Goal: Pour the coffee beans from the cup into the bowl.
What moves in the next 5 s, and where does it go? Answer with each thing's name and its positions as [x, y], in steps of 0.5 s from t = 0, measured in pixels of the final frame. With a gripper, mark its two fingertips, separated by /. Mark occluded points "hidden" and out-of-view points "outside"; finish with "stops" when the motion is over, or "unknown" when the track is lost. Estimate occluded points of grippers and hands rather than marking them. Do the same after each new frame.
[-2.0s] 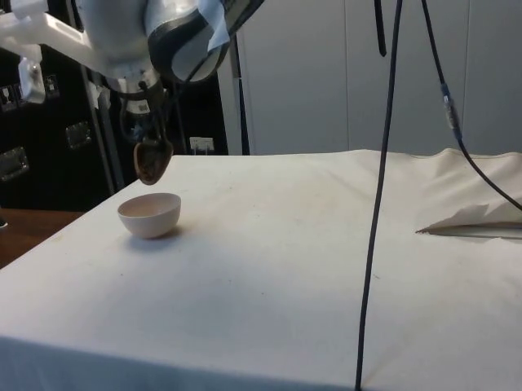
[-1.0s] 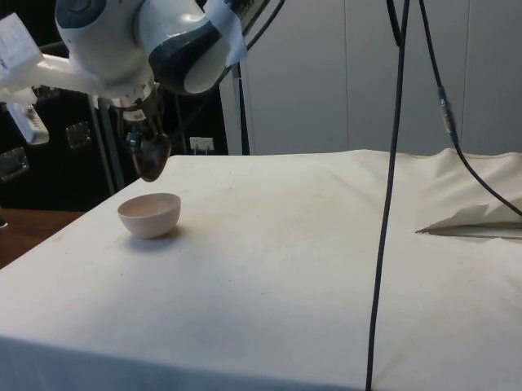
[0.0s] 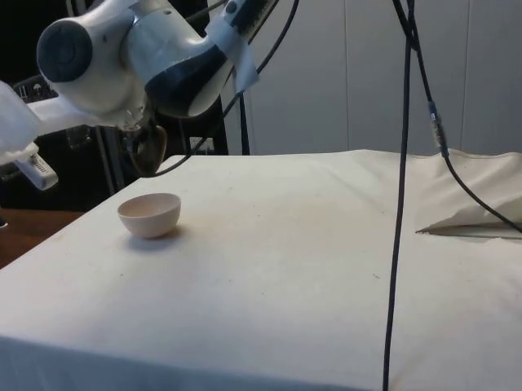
black two-finger gripper: [143, 141]/[152, 136] [142, 139]/[150, 134] [141, 139]/[149, 134] [140, 140]/[148, 135] [141, 145]/[149, 140] [143, 149]/[151, 144] [144, 151]/[152, 146] [144, 152]/[153, 147] [144, 149]/[152, 144] [144, 142]/[152, 137] [146, 134]/[154, 129]

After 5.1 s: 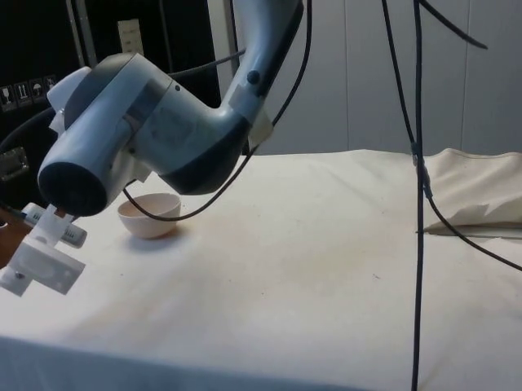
brown cup: hidden hidden hidden hidden hidden hidden hidden [163, 105] [164, 108] [166, 115] [169, 123]
black two-finger gripper: [147, 132]/[155, 127] [151, 121]/[159, 116] [152, 111]/[160, 106] [154, 105]/[163, 100] [157, 99]/[165, 94] [159, 96]/[167, 91] [161, 94]/[169, 89] [163, 96]/[171, 91] [164, 99]/[173, 94] [167, 104]/[175, 99] [169, 111]/[178, 106]

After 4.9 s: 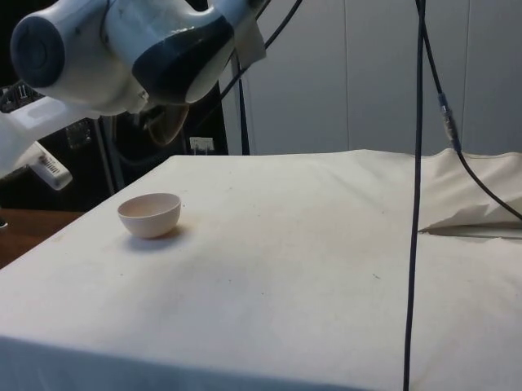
brown cup: [168, 121] [170, 127] [174, 137] [177, 147] [181, 157] [186, 167] [191, 177] [198, 188] [205, 199] [215, 208] [229, 211]
black two-finger gripper: [169, 110]/[177, 105] [171, 116]/[179, 111] [175, 125]/[183, 120] [178, 134]/[186, 130] [182, 144]/[190, 139] [187, 153]/[195, 149] [192, 163]/[201, 159] [200, 174]/[208, 169] [207, 184]/[216, 180] [218, 194]/[226, 190] [231, 197]/[240, 193]

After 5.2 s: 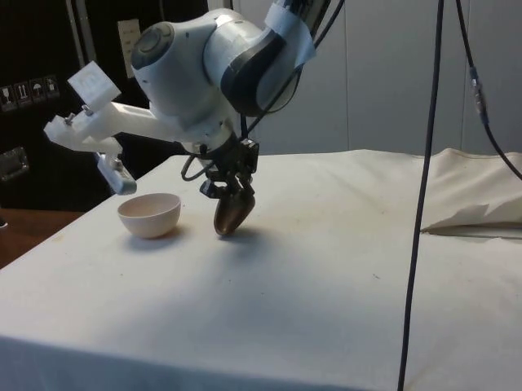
brown cup: [234, 212] [241, 211] [239, 209] [238, 208] [241, 203] [239, 207] [240, 209] [242, 212] [240, 214] [238, 217] [238, 219]
black two-finger gripper: [237, 197]/[245, 193] [244, 196]/[251, 192] [243, 194]/[250, 190] [242, 194]/[250, 190] [245, 190]/[253, 187] [244, 195]/[251, 191] [246, 197]/[253, 194] [248, 199]/[255, 196] [247, 202]/[254, 199] [247, 204]/[253, 201] [247, 206]/[253, 203]

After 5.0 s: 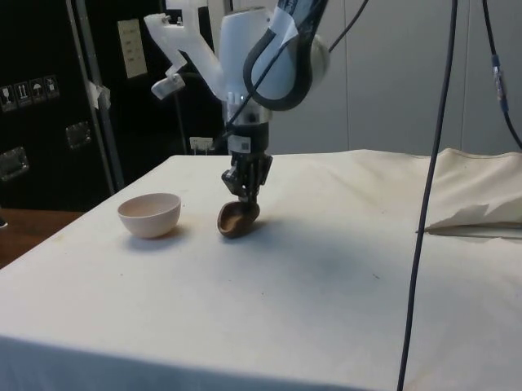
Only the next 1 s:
black two-finger gripper: [247, 206]/[253, 203] [242, 213]/[259, 206] [232, 209]/[261, 192]

